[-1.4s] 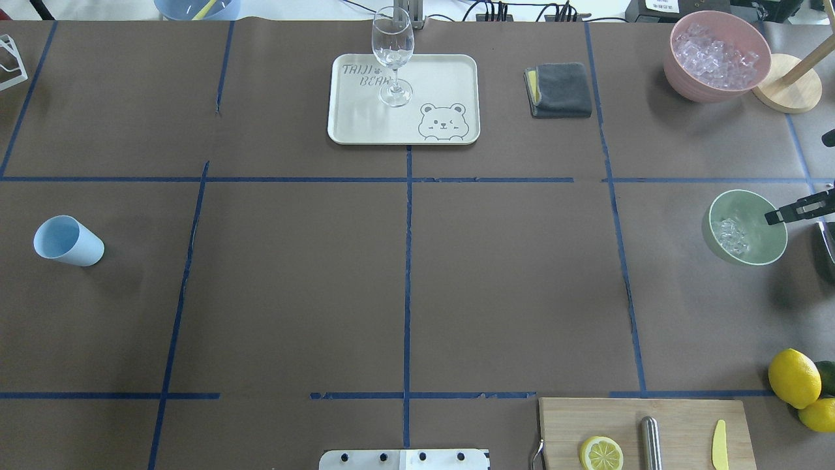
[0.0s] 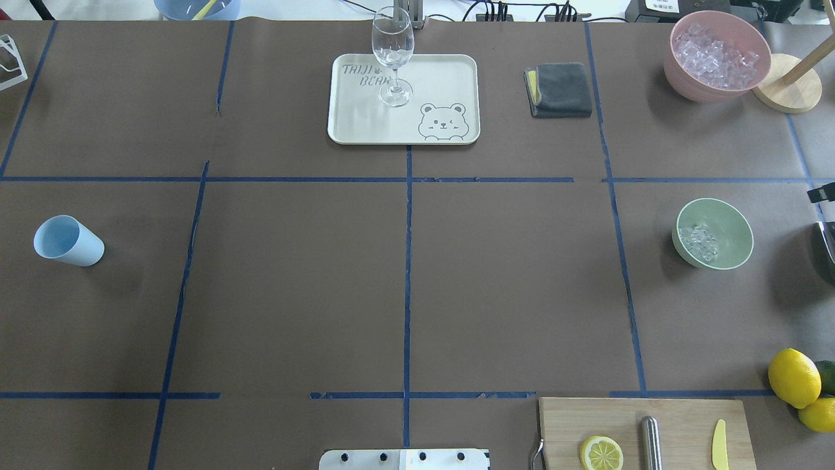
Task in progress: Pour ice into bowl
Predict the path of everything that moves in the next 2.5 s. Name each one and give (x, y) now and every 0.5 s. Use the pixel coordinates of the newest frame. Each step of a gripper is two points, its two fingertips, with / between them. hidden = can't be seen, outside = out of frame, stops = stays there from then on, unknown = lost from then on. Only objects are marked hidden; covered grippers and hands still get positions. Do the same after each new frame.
robot's right gripper: (817, 193)/outside outside outside outside outside outside

